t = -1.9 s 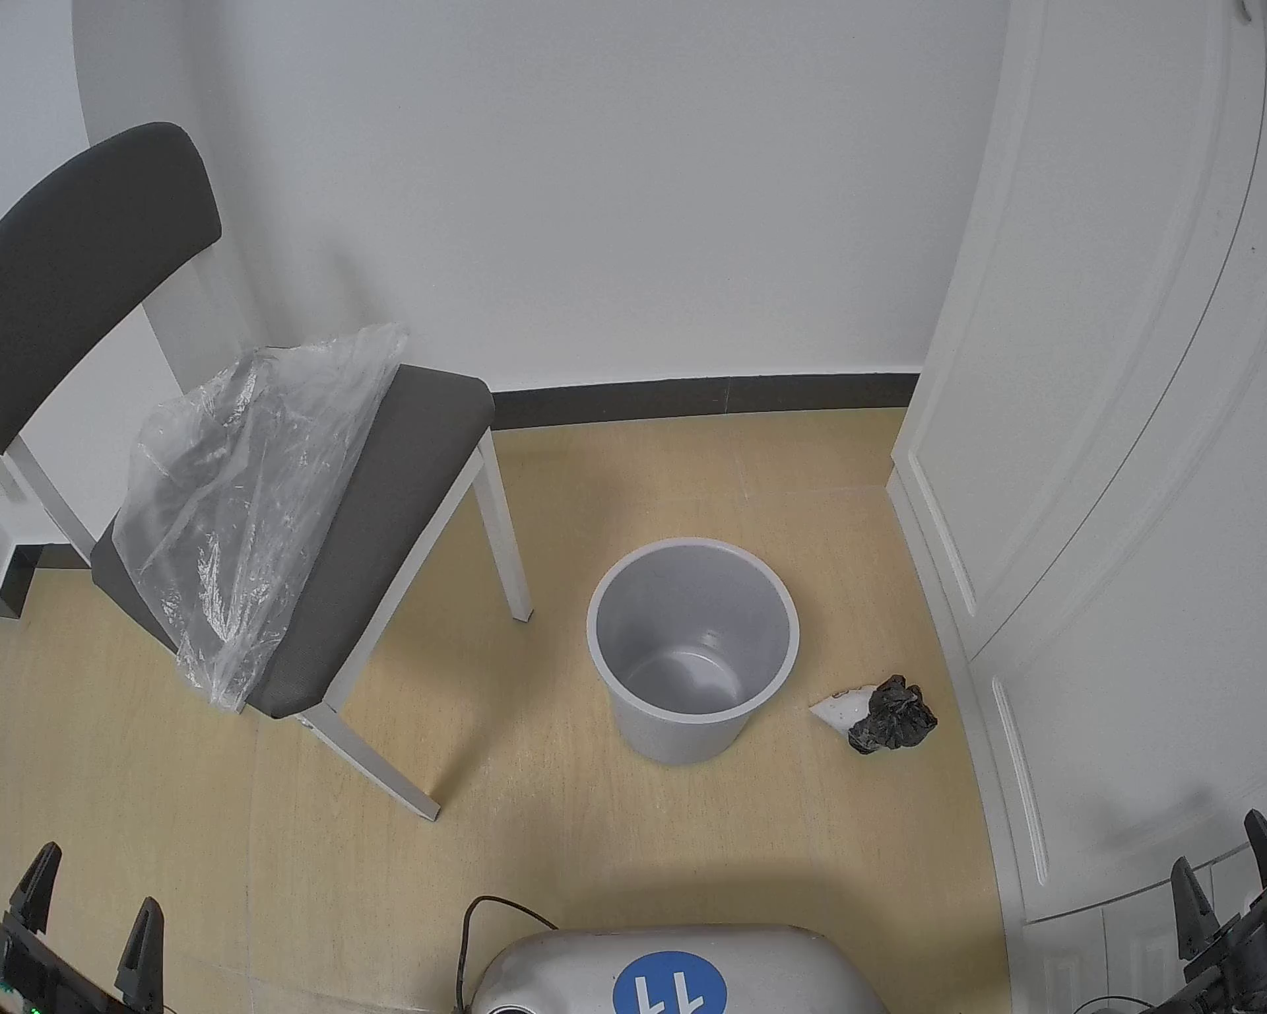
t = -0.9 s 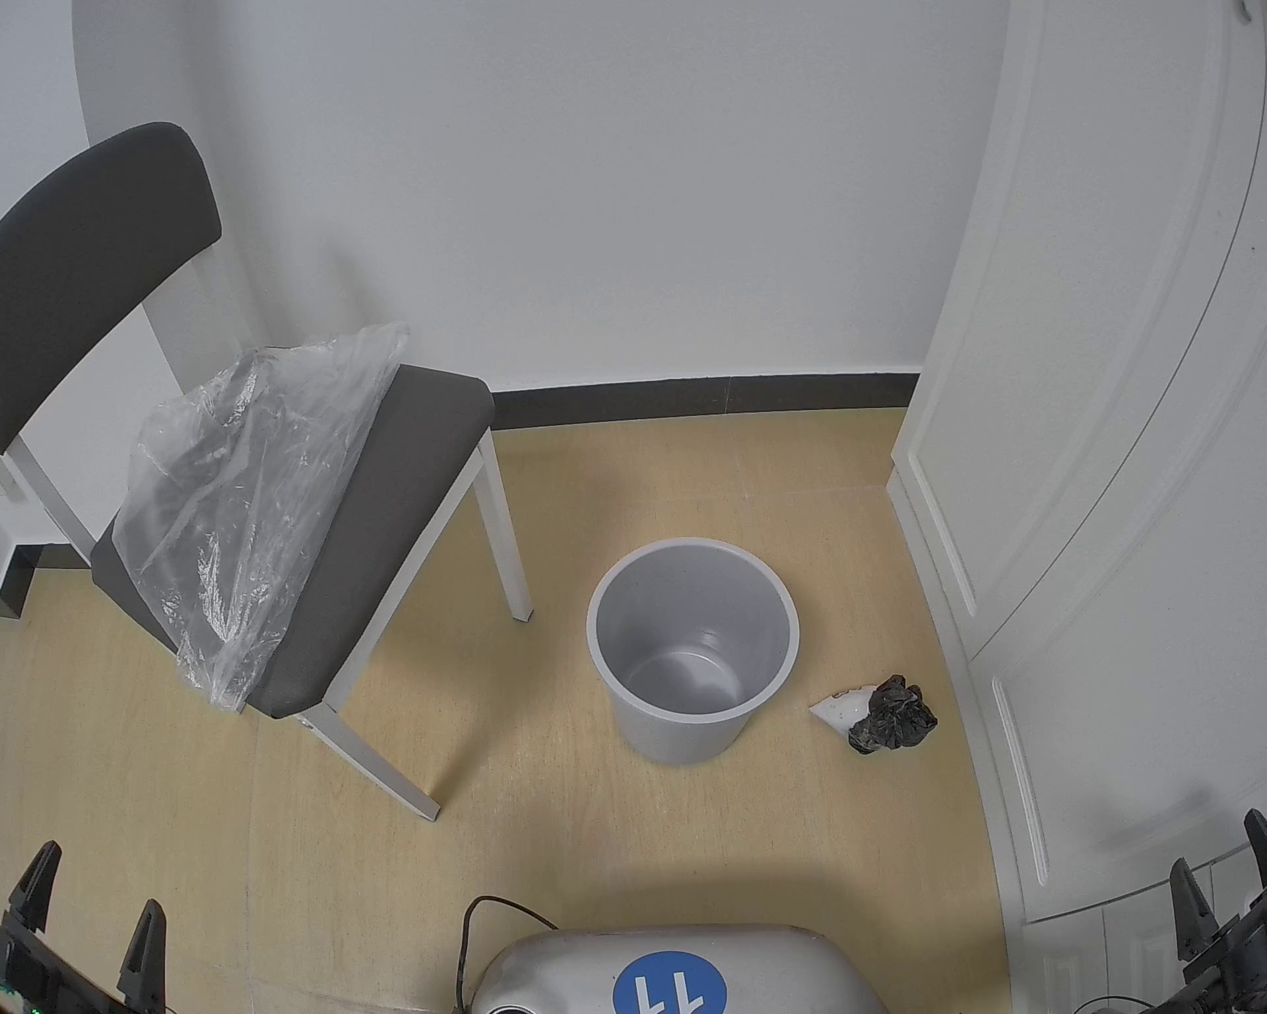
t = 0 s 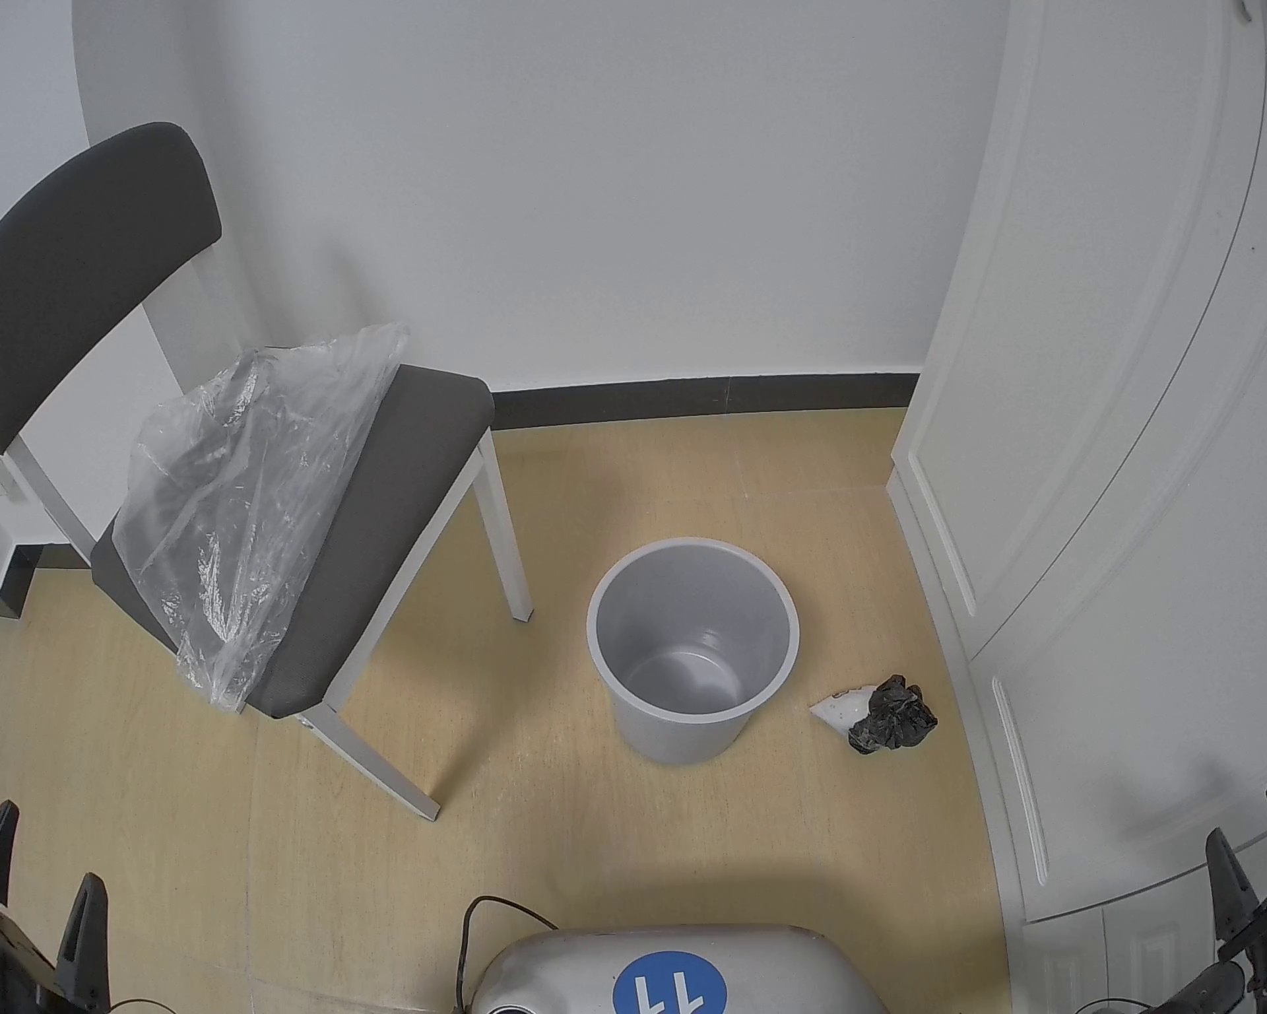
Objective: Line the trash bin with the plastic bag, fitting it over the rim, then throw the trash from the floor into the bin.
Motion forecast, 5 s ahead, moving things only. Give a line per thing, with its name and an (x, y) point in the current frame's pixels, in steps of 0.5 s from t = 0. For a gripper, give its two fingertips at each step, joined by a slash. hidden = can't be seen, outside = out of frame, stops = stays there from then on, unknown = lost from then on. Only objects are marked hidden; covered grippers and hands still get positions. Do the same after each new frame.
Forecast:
robot's left gripper: (16, 807)/(95, 875) (0, 744)/(73, 809) (20, 659)/(113, 712) (40, 596)/(141, 654) (92, 578)/(193, 639) (142, 586)/(239, 654) (156, 607)/(248, 675) (156, 599)/(245, 663) (146, 594)/(234, 660) (127, 560)/(215, 628) (112, 537)/(200, 607)
robot's right gripper: (1215, 832)/outside (1248, 704)/outside (1229, 516)/outside (1178, 480)/(1227, 502) (1166, 496)/(1217, 515) (1148, 526)/(1201, 538) (1141, 537)/(1195, 547) stops

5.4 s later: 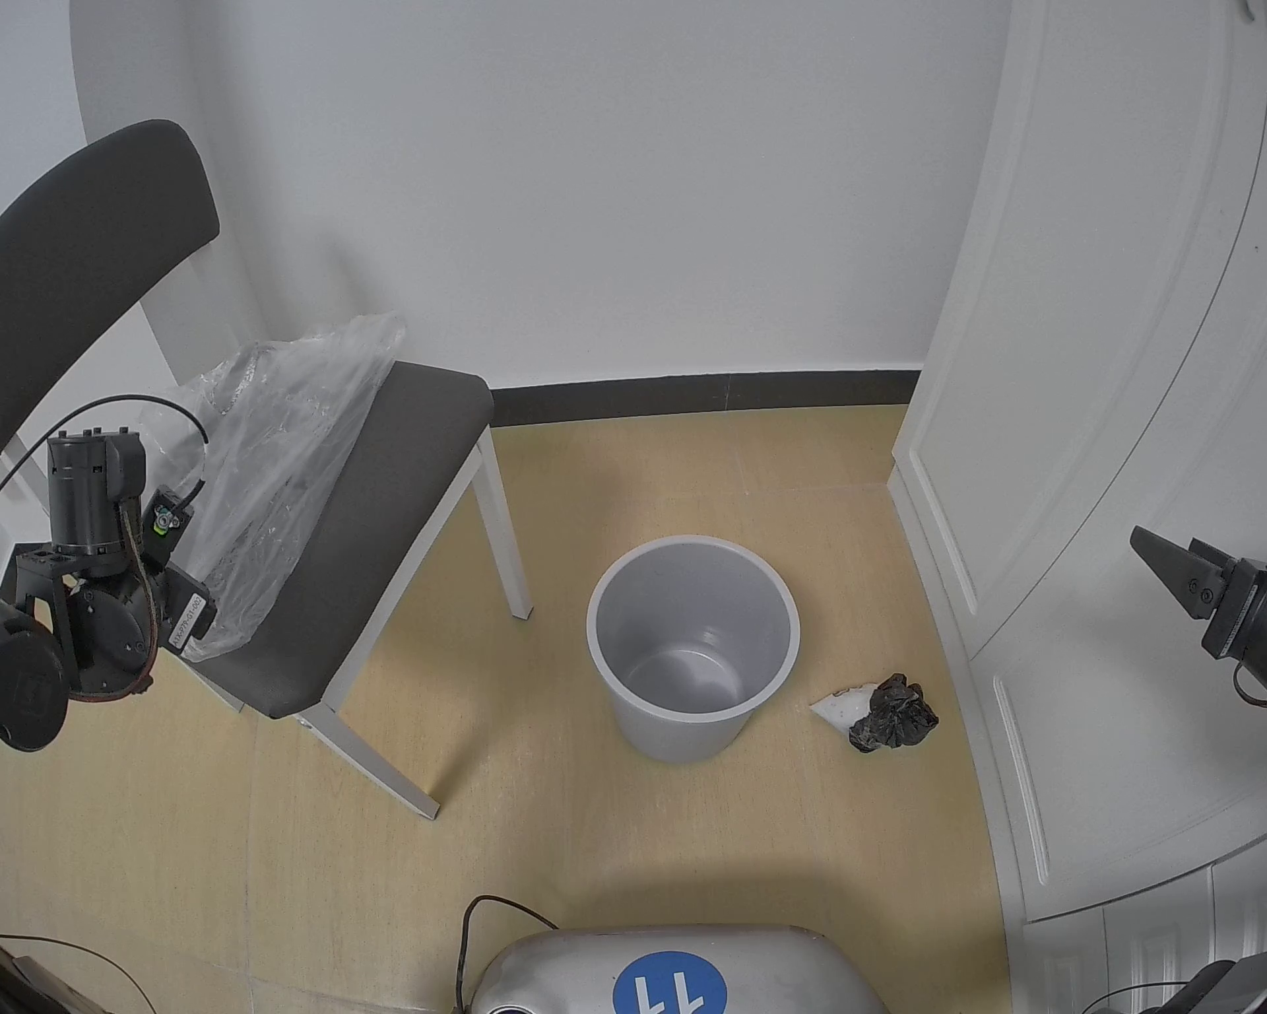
clear plastic bag: (255, 469) (257, 451) (257, 446) (263, 435) (272, 428) (282, 424) (293, 421) (320, 416) (358, 409) (416, 446) (482, 514)
robot's left gripper: (109, 520)/(196, 589) (128, 526)/(169, 558) (145, 545)/(150, 549) (139, 500)/(144, 503) (156, 436)/(162, 439) (177, 430)/(183, 433) (182, 409)/(189, 410) (258, 388)/(265, 388) (282, 352)/(290, 353) (337, 364)/(346, 365) (351, 345)/(362, 347)
robot's right gripper: (1137, 536)/(1192, 547) (1138, 533)/(1193, 545) (1137, 530)/(1191, 542) (1102, 531)/(1154, 552) (1093, 519)/(1144, 543) (1109, 513)/(1161, 528) (1077, 464)/(1138, 483) (1023, 526)/(1105, 521) (970, 525)/(1060, 520) (947, 529)/(1041, 526) (955, 534)/(1047, 530)

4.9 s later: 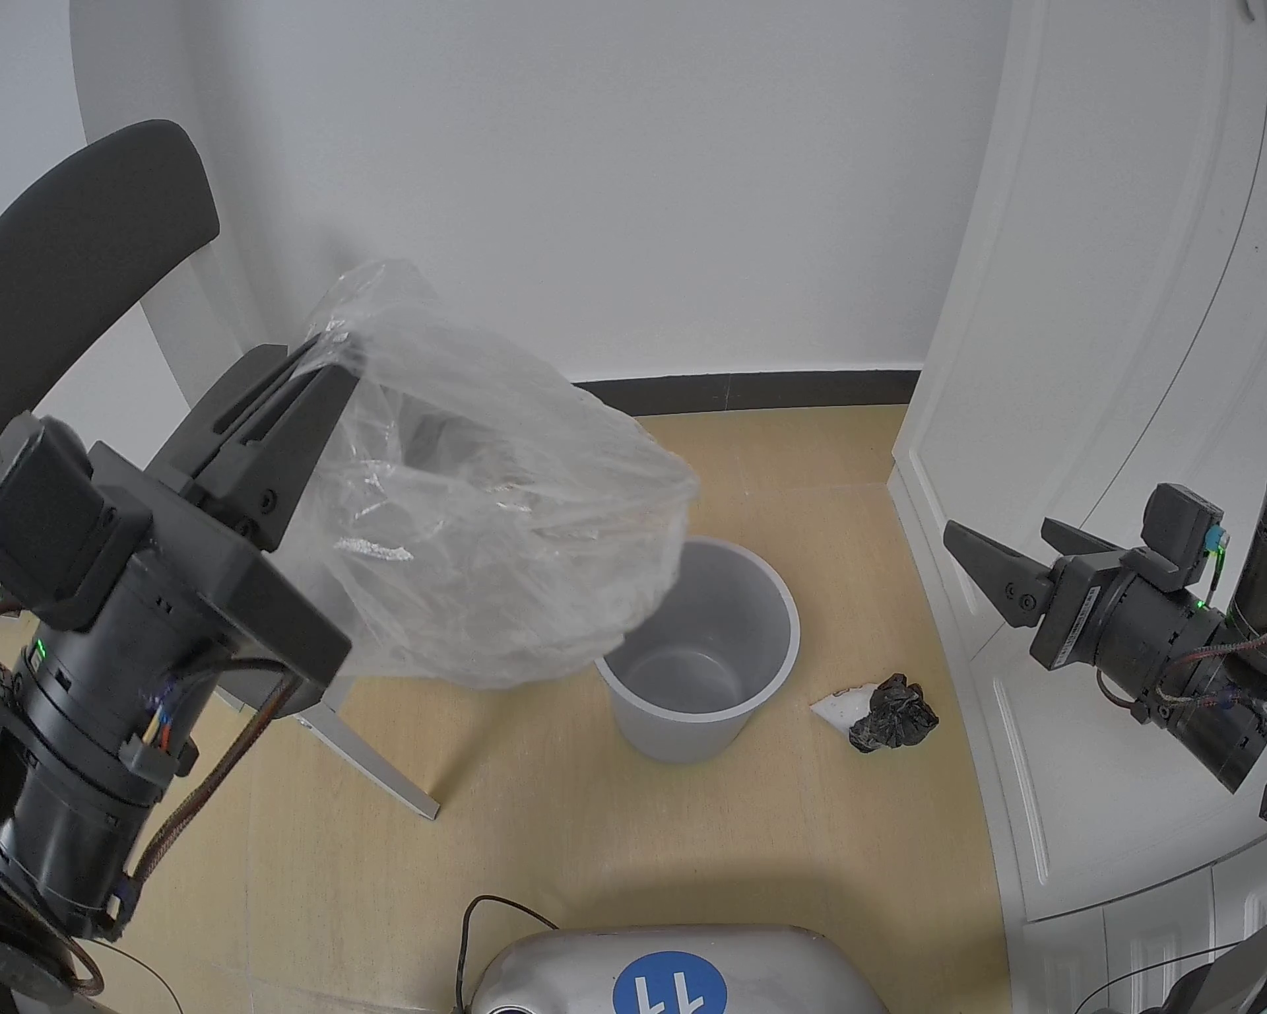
clear plastic bag: (471, 499) (523, 576) (548, 630) (551, 644) (575, 648) (582, 644) (576, 629) (578, 628) (580, 626) (594, 632) (611, 639)
robot's left gripper: (349, 350)/(359, 352) (369, 332)/(379, 334) (389, 322)/(400, 324) (421, 339)/(433, 342) (468, 374)/(482, 378) (463, 367)/(476, 371) (453, 334)/(467, 338) (460, 319)/(474, 322) (464, 320)/(478, 323) (469, 330)/(483, 333) (484, 361)/(498, 365)
robot's right gripper: (952, 531)/(1045, 527) (927, 622)/(1023, 596) (880, 781)/(978, 712) (840, 832)/(937, 759) (826, 826)/(925, 758) (829, 815)/(929, 753) (799, 759)/(899, 720) (746, 761)/(841, 735) (740, 766)/(835, 739) (798, 753)/(803, 751) (829, 712)/(834, 710)

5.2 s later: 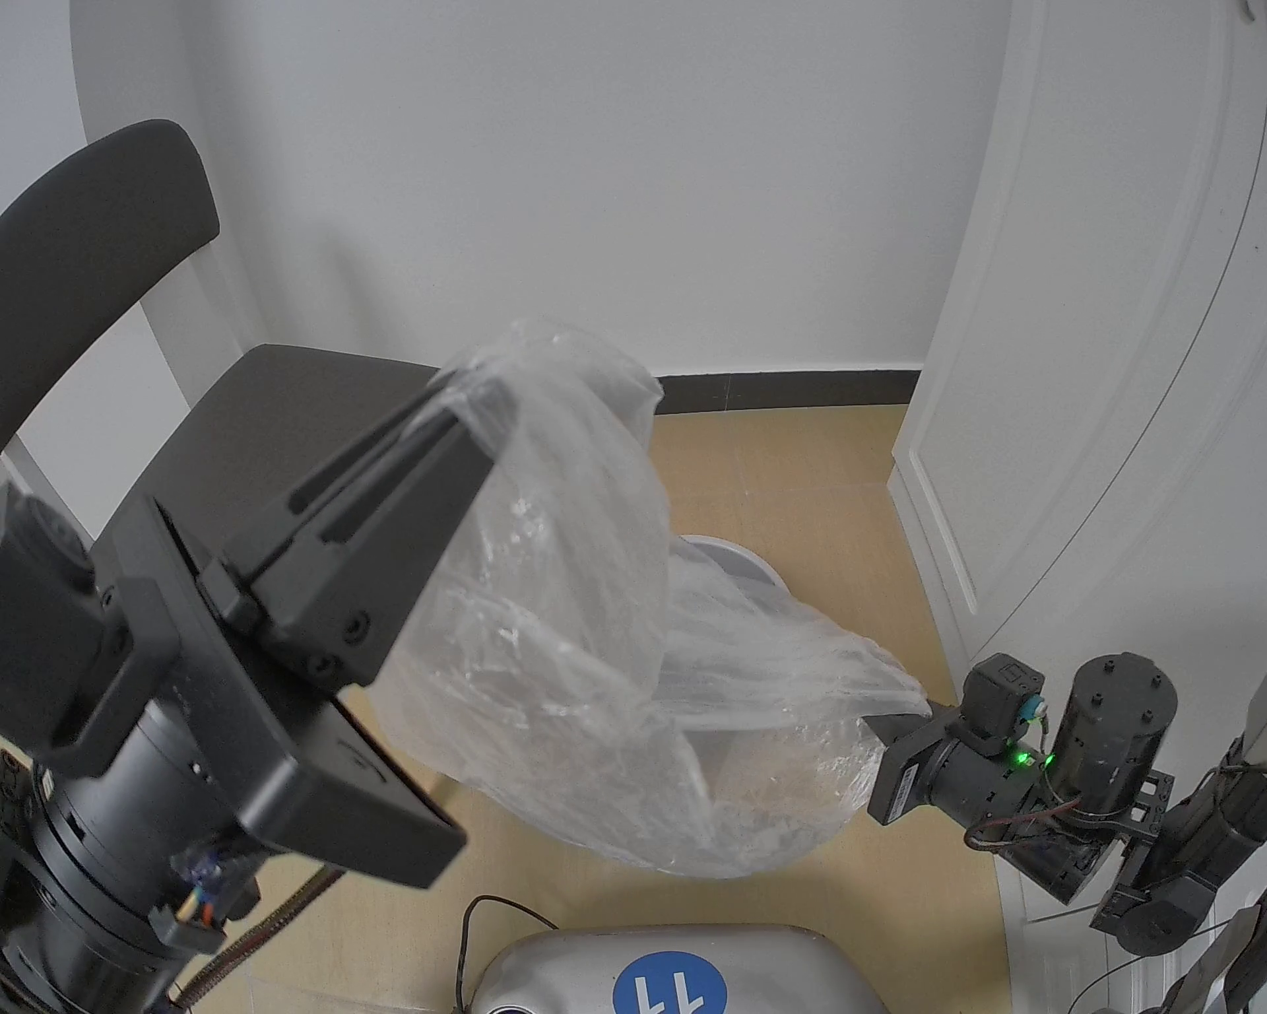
clear plastic bag: (618, 642) (682, 674) (726, 692) (747, 702) (739, 708) (752, 689) (742, 624) (752, 590) (732, 588) (723, 604) (717, 617)
robot's left gripper: (494, 400)/(509, 406) (533, 540)/(546, 548) (485, 638)/(494, 645) (429, 605)/(438, 611) (429, 576)/(438, 582) (502, 541)/(512, 545) (634, 484)/(644, 487) (697, 492)/(705, 493) (663, 480)/(670, 480) (663, 508)/(669, 508) (648, 538)/(654, 537)
robot's right gripper: (854, 688)/(859, 686) (930, 684)/(936, 681) (1014, 580)/(1019, 578) (1007, 578)/(1012, 575) (979, 605)/(984, 603) (974, 579)/(979, 578) (854, 510)/(859, 510) (802, 470)/(807, 471) (794, 485)/(798, 486) (779, 504)/(783, 505) (780, 522)/(784, 524)

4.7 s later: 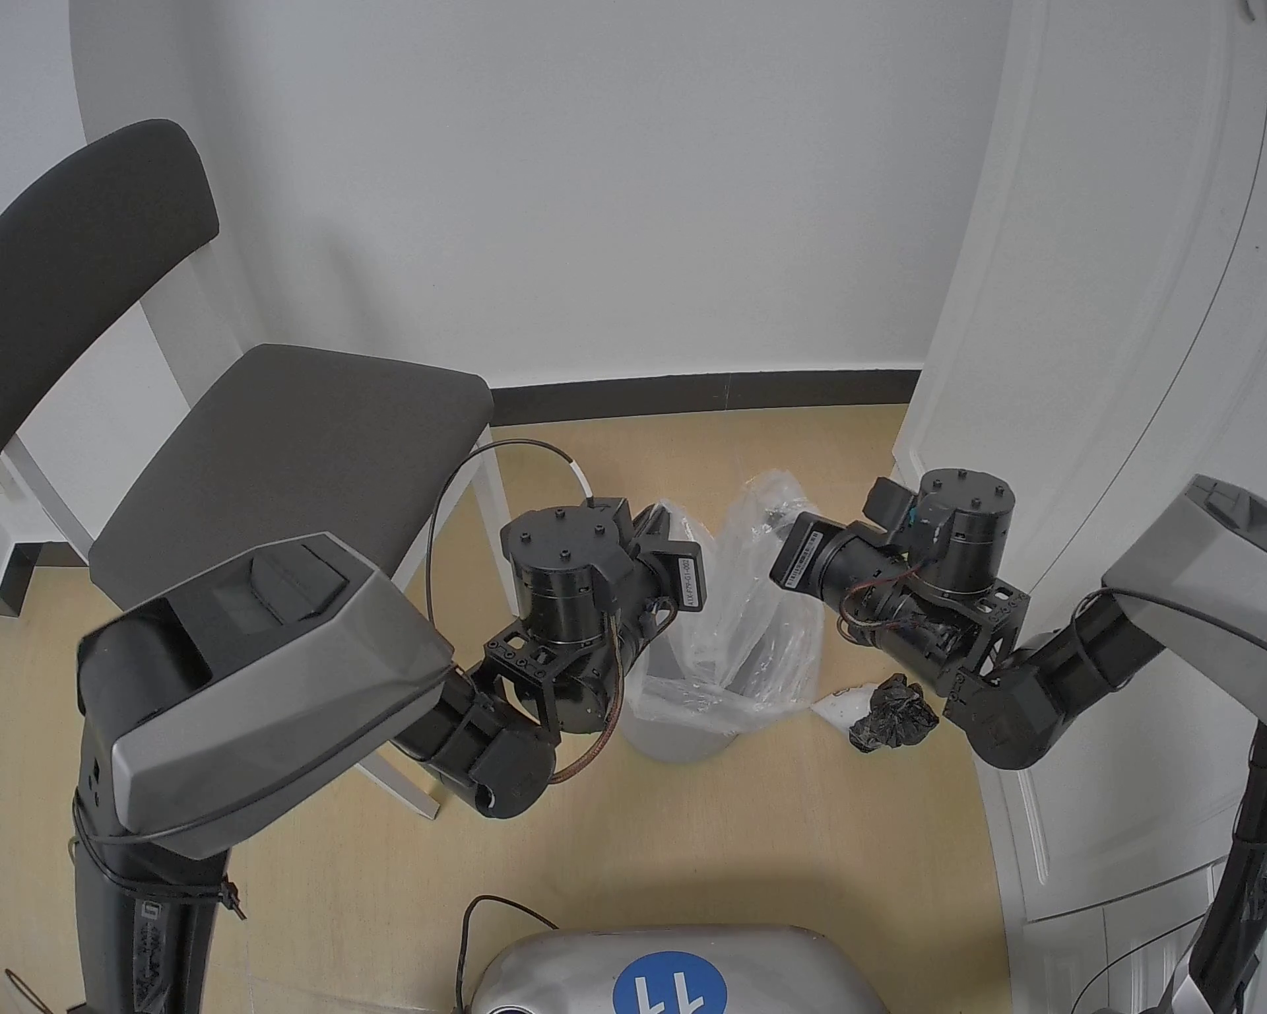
clear plastic bag: (719, 610) (716, 621) (714, 633) (714, 645) (716, 657) (717, 663) (717, 670) stops
robot's left gripper: (655, 518)/(661, 518) (640, 547)/(645, 546) (613, 556)/(618, 555) (559, 572)/(564, 571) (548, 580)/(553, 579) (538, 583)/(543, 582) (542, 596)/(547, 596) (561, 592)/(566, 592) (539, 588)/(544, 588) (545, 603)/(550, 602) (551, 599)/(556, 598)
robot's right gripper: (770, 517)/(774, 518) (793, 524)/(797, 526) (802, 543)/(806, 544) (842, 592)/(846, 593) (867, 618)/(871, 619) (882, 633)/(886, 632) (875, 642)/(879, 641) (849, 638)/(853, 637) (864, 659)/(868, 659) (861, 670)/(865, 670) (819, 680)/(885, 669)

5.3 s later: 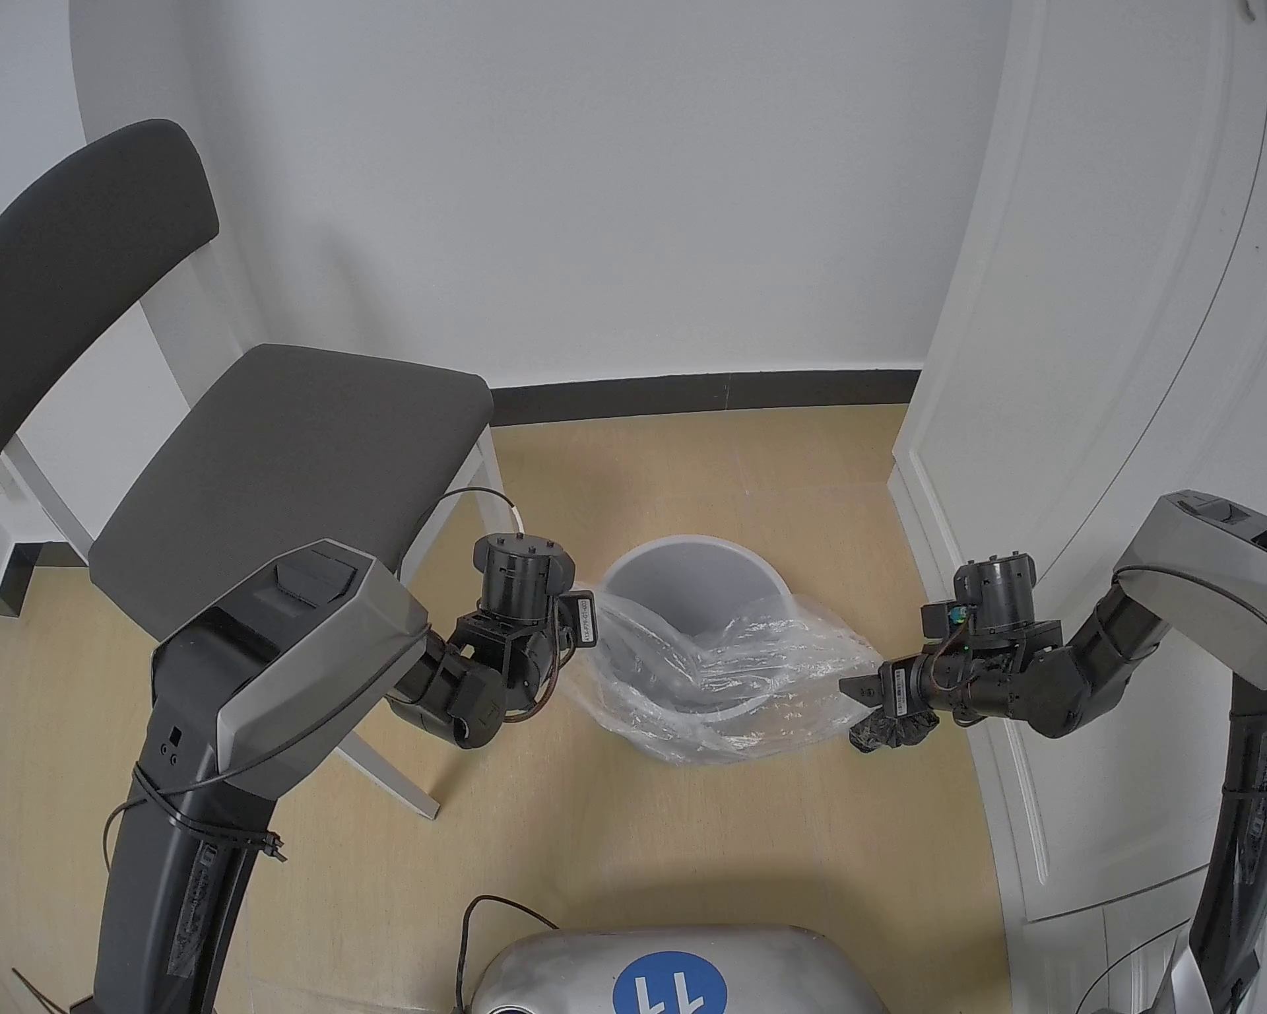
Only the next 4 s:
clear plastic bag: (717, 677) (715, 683) (706, 682) (699, 681) (697, 681) (695, 681) (692, 654) (697, 613) (707, 601)
robot's left gripper: (550, 598)/(555, 598) (544, 627)/(558, 627) (492, 635)/(580, 647) (472, 628)/(565, 654) (478, 575)/(579, 609) (482, 514)/(592, 546) (472, 495)/(583, 524) (464, 486)/(574, 514) (465, 482)/(576, 510)
robot's right gripper: (846, 685)/(918, 665) (837, 628)/(911, 609) (804, 642)/(885, 618) (752, 673)/(833, 620) (719, 688)/(784, 616) (696, 696)/(759, 627) (722, 604)/(725, 601) (737, 502)/(740, 500) (763, 502)/(767, 500)

